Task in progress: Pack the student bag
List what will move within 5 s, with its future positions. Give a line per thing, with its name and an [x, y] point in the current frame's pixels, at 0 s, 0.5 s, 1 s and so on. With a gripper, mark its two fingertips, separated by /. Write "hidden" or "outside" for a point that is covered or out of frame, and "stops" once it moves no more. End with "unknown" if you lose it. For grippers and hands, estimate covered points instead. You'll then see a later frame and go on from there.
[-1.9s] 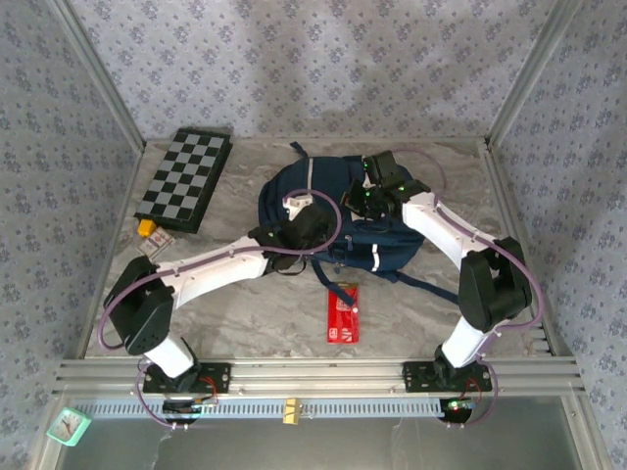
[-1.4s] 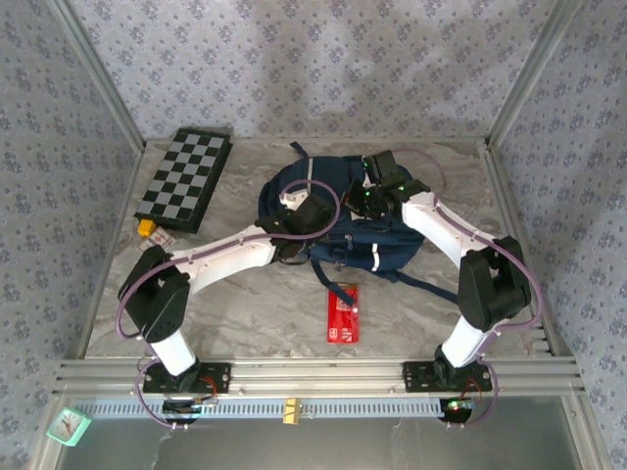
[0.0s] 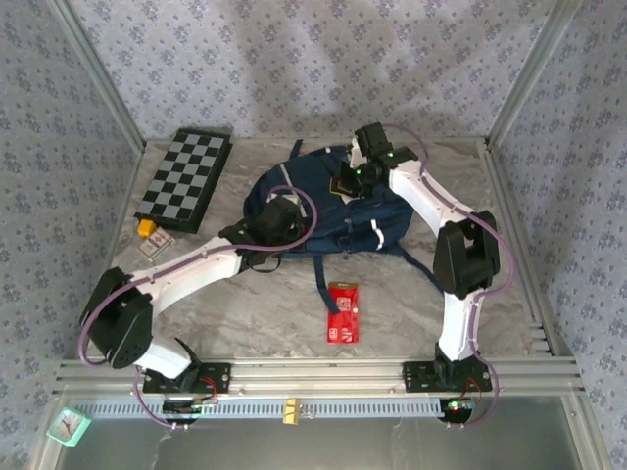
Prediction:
robot's left gripper: [302, 235]/[302, 235] [321, 240]/[321, 240] [321, 240]/[322, 240] [309, 239]/[310, 239] [288, 244]/[289, 244] [306, 225]/[316, 230] [311, 219]/[325, 229] [318, 218]/[327, 225] [325, 225]/[326, 225] [324, 225]/[324, 226] [323, 230]/[323, 230]
robot's right gripper: [334, 189]/[335, 189] [342, 189]/[354, 195] [331, 208]/[340, 216] [341, 213]/[341, 213] [359, 207]/[359, 208] [359, 204]/[359, 204] [358, 203]/[358, 203] [358, 199]/[358, 199] [358, 197]/[358, 197] [347, 199]/[356, 208] [336, 214]/[338, 216]

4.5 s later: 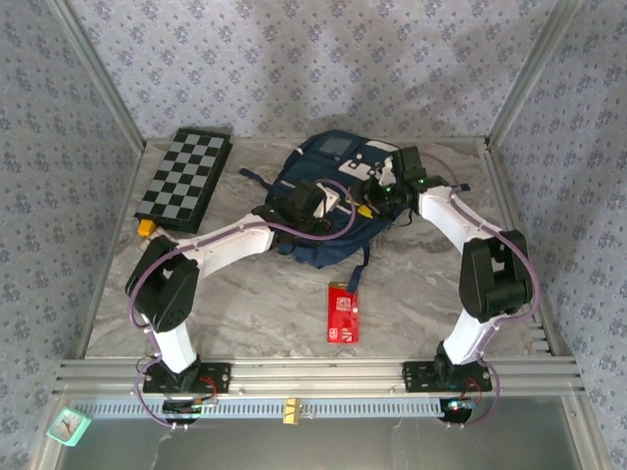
navy blue backpack: [335, 198] [332, 196] [332, 201] [337, 204] [339, 205] [339, 205] [343, 207] stops
robot's left gripper: [324, 226]/[324, 226] [323, 230]/[323, 230] [332, 229]/[333, 229] [300, 230]/[300, 230] [306, 235]/[306, 235] [309, 237]/[309, 237] [332, 242]/[332, 242] [302, 232]/[302, 232] [291, 230]/[302, 233] [302, 278]/[315, 278] [318, 313]/[328, 312]
robot's right gripper: [347, 200]/[356, 208] [336, 214]/[338, 215] [346, 209]/[347, 210] [370, 198]/[372, 199] [346, 201]/[357, 212] [343, 204]/[345, 205] [363, 194]/[364, 195] [366, 198]/[367, 199] [366, 200]/[377, 209] [379, 261]/[398, 270] [357, 305]/[372, 310]

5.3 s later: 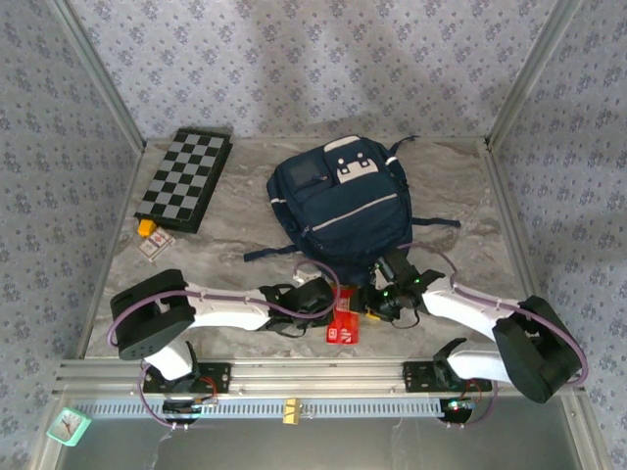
navy blue backpack: [344, 207] [344, 207] [344, 206] [345, 206] [345, 206] [345, 206] [345, 210] [345, 214] [346, 220] stops
red stationery packet: [343, 313] [343, 314] [348, 313] [371, 300] [391, 271] [395, 260] [389, 245] [383, 230] hidden [361, 210] hidden
robot's left gripper: [325, 314]/[330, 313] [328, 313]/[329, 313] [328, 313]/[330, 313] [325, 278]/[334, 280] [322, 229]/[340, 243] [333, 219]/[350, 238] [337, 211]/[338, 212] [345, 211]/[346, 211] stops
robot's right gripper: [351, 309]/[365, 314] [348, 312]/[356, 315] [353, 315]/[353, 315] [385, 303]/[385, 303] [403, 271]/[403, 271] [406, 264]/[406, 264] [405, 257]/[405, 258] [392, 233]/[392, 233] [368, 213]/[370, 215] [372, 214]/[379, 220] [367, 217]/[367, 217]

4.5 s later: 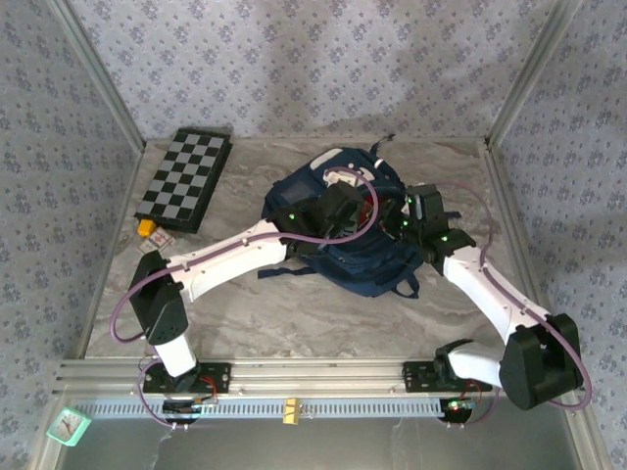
robot's left gripper: [347, 209]/[347, 209] [346, 209]/[346, 209] [328, 222]/[338, 222] [298, 226]/[308, 220] [319, 226]/[325, 220] [329, 228]/[329, 228] stops
robot's right gripper: [372, 214]/[379, 220] [367, 217]/[367, 217] [412, 227]/[417, 233] [371, 246]/[380, 254] [372, 244]/[381, 252] [380, 228]/[391, 236] [374, 251]/[397, 255] [345, 267]/[362, 271] [342, 258]/[357, 264] [362, 264]/[372, 267] [360, 267]/[370, 267]

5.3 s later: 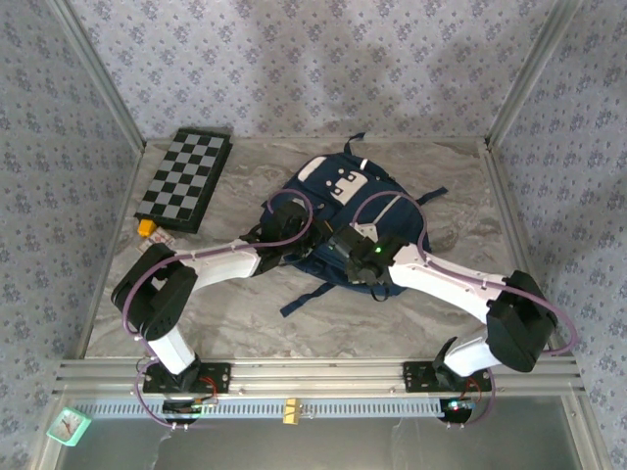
robot's left gripper: [329, 231]/[329, 230] [329, 230]/[329, 230] [328, 230]/[329, 229] [314, 212]/[315, 211] [292, 226]/[301, 217] [310, 245]/[315, 239] [301, 240]/[302, 239] [282, 218]/[286, 214] [296, 245]/[307, 235] [307, 254]/[317, 241] [310, 244]/[310, 243]
robot's right gripper: [362, 267]/[368, 266] [365, 266]/[367, 265] [385, 264]/[385, 264] [343, 266]/[343, 266] [325, 263]/[326, 263] [327, 264]/[327, 264] [347, 261]/[347, 261] [345, 264]/[345, 264] [336, 270]/[336, 270] [336, 270]/[336, 270] [345, 268]/[345, 268]

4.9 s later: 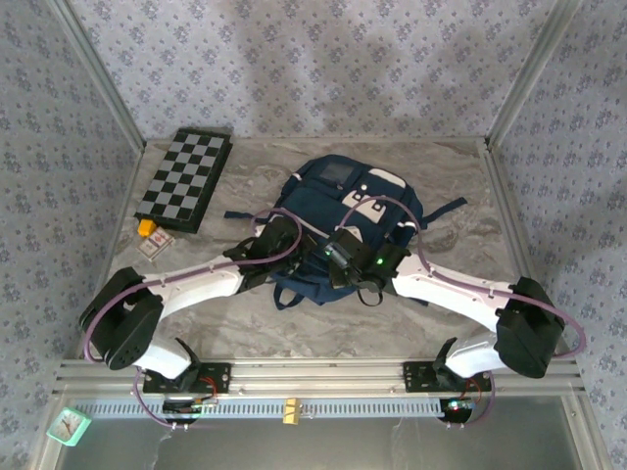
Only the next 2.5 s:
robot's left gripper: [310, 245]/[311, 244] [308, 236]/[308, 235] [290, 237]/[306, 228] [166, 237]/[201, 221] [170, 242]/[205, 236] [170, 228]/[204, 223]
robot's right gripper: [341, 270]/[341, 269] [369, 249]/[369, 249] [372, 233]/[402, 234] [439, 233]/[475, 246] [422, 227]/[457, 231] [419, 226]/[453, 228]

